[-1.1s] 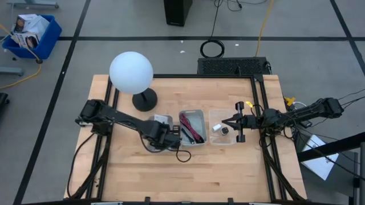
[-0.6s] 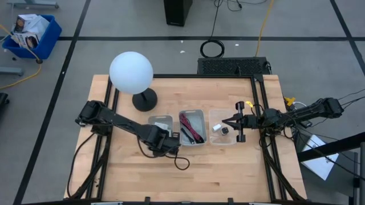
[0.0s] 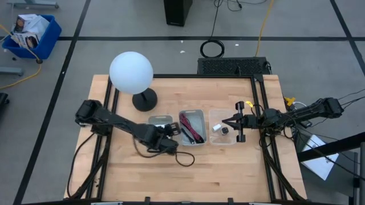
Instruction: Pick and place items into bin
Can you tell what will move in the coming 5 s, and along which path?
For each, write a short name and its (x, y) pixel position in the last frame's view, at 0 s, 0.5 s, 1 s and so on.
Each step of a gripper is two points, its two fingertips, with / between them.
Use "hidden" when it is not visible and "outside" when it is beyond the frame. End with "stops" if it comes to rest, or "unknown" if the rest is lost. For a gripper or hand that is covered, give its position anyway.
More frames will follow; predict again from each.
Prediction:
robot's left gripper: (170, 127)/(166, 129) (161, 151)/(161, 151) (155, 140)/(155, 140) (145, 126)/(145, 126) (143, 124)/(143, 124) (139, 123)/(139, 123) (141, 118)/(141, 118) (144, 119)/(144, 119) stops
robot's right gripper: (223, 121)/(223, 120) (221, 121)/(221, 121) (220, 121)/(220, 121) (224, 116)/(224, 116) (224, 114)/(224, 114) stops

